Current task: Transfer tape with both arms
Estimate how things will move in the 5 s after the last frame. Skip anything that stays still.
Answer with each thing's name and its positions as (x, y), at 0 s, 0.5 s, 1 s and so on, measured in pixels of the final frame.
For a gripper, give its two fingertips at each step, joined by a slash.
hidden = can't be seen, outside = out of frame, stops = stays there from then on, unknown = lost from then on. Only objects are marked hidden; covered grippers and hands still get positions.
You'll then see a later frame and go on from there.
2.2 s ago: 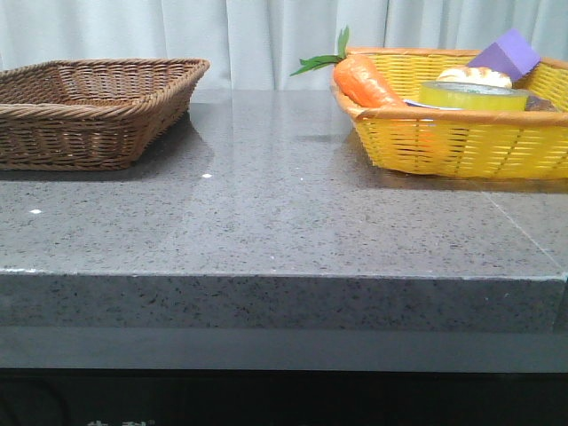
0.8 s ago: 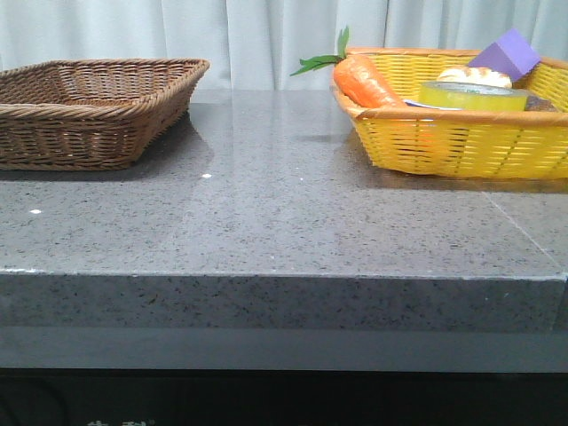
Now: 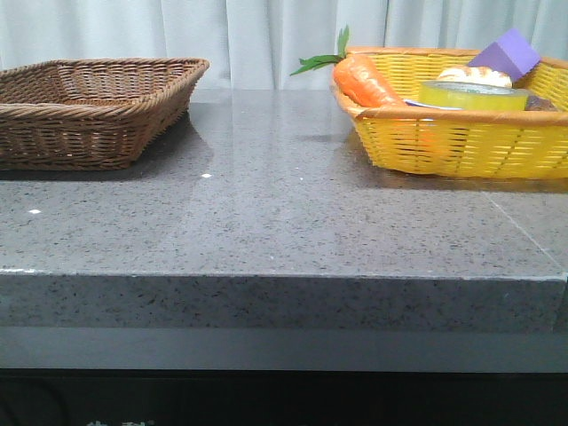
yellow tape roll: (474, 101) (474, 101) (474, 101) (474, 101) (474, 101) (475, 101) (457, 88) (391, 45) (324, 1) (288, 64) (253, 131)
robot's right gripper: outside outside outside outside (487, 68)/(542, 79) (489, 108)/(533, 115) (504, 100)/(526, 104) outside outside (256, 139)/(281, 135) (232, 61)/(273, 60)

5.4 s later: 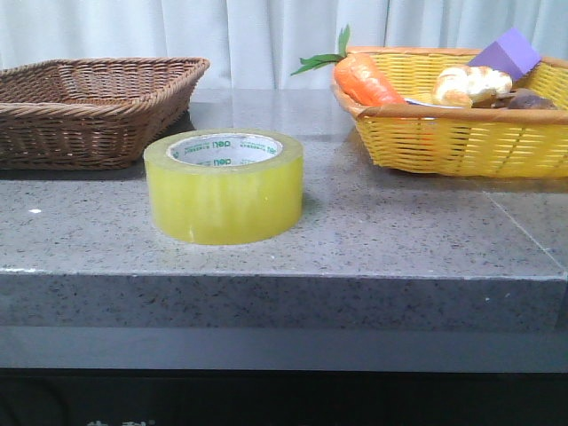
yellow tape roll: (223, 186) (223, 186) (223, 186) (223, 186) (223, 186) (223, 186) (225, 129) (205, 93) (147, 94) (89, 95) (64, 96)
robot's left gripper: outside outside outside outside (13, 74)/(74, 78) (146, 156)/(205, 158) (178, 169)/(198, 170) outside (8, 24)/(24, 25) (14, 62)/(49, 62) outside

